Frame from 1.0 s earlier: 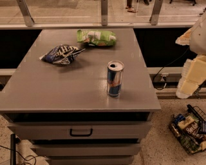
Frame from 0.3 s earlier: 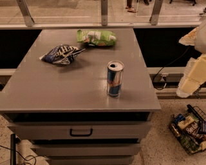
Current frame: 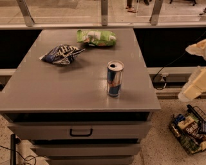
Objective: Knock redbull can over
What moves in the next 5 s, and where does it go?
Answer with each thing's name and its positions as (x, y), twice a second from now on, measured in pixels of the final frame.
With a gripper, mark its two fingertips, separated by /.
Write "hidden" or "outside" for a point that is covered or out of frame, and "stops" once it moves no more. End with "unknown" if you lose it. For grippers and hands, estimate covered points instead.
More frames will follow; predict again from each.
blue and silver Red Bull can: (115, 78) (115, 78) (115, 78) (115, 78) (115, 78) (115, 78) (115, 78) (115, 78) (115, 78) (114, 78) (114, 73)
white robot gripper with yellowish fingers: (187, 50)/(181, 98) (187, 59)/(178, 105) (183, 63)/(173, 108) (182, 61)/(172, 104) (176, 61)/(164, 102) (165, 63)/(150, 100) (152, 62)/(134, 97) (140, 59)/(122, 94) (130, 58)/(112, 92) (123, 60)/(108, 90) (115, 67)/(105, 82)

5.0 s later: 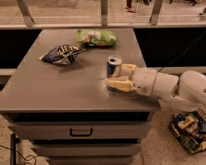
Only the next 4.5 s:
blue and silver Red Bull can: (114, 73) (116, 67) (118, 57) (120, 52) (118, 55) (114, 62) (107, 72) (103, 78) (103, 82) (103, 82)
white robot gripper with yellowish fingers: (115, 67)/(105, 82) (116, 63)/(109, 75) (118, 52)/(112, 65) (119, 48)/(118, 62) (115, 51)/(119, 65) (109, 57)/(117, 72) (101, 67)/(113, 81) (98, 73)/(110, 86) (97, 76)/(110, 89) (97, 76)/(110, 89)

